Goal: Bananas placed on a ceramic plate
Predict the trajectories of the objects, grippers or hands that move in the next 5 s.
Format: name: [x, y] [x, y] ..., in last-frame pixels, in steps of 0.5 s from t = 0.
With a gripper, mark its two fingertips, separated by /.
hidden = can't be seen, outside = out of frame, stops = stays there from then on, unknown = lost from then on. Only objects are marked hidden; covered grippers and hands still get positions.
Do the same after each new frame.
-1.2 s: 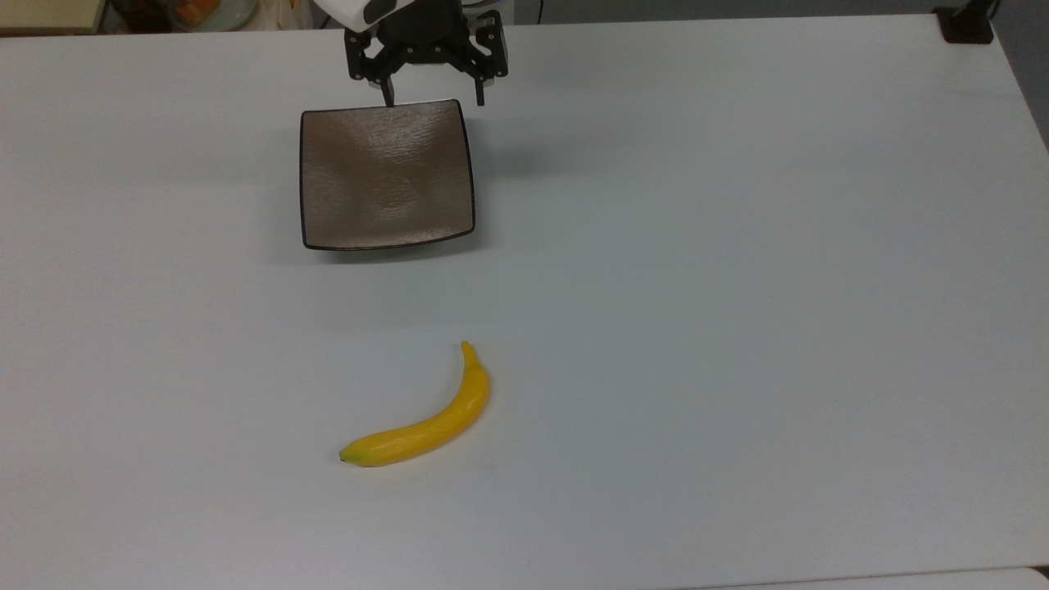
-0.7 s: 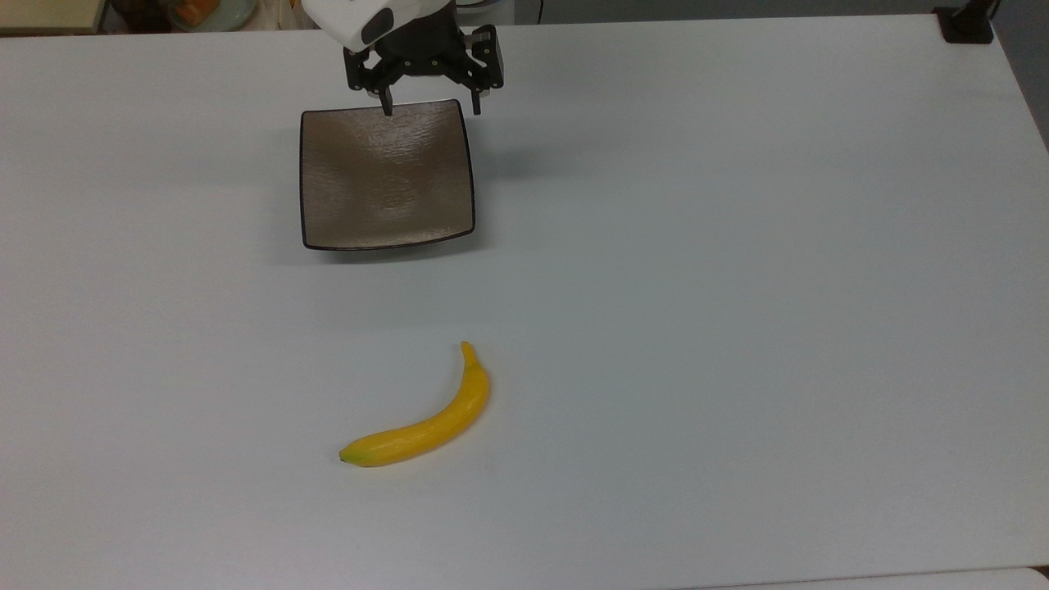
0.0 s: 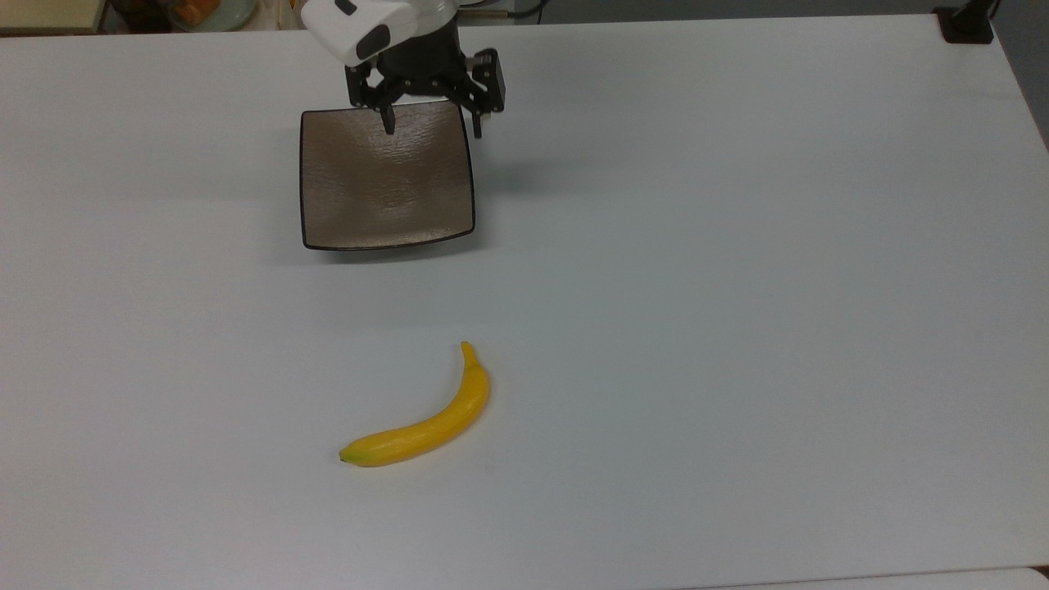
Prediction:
yellow banana: [434, 426] [434, 426] [434, 426] [434, 426] [432, 424] [426, 418] [422, 414] [405, 373] [382, 294] [360, 214] [374, 179]
gripper: [395, 127]/[474, 130] [404, 213]/[473, 239] [418, 278]/[470, 317] [431, 356]/[478, 399] [442, 381]/[485, 420] [453, 400]/[469, 414] [450, 401]/[467, 415] [437, 350]/[457, 363] [411, 259]/[435, 268] [379, 174]/[404, 179] [372, 132]/[415, 135]

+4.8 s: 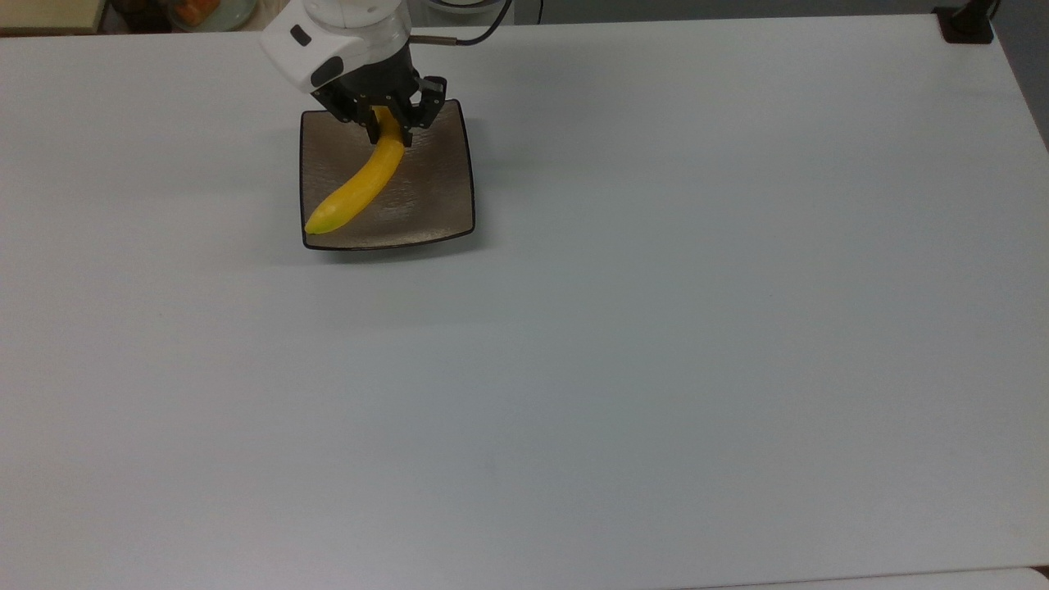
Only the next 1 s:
yellow banana: [367, 179] [389, 179] [390, 177]
gripper: [377, 138]/[406, 140] [355, 126]/[430, 130] [373, 126]/[452, 133]

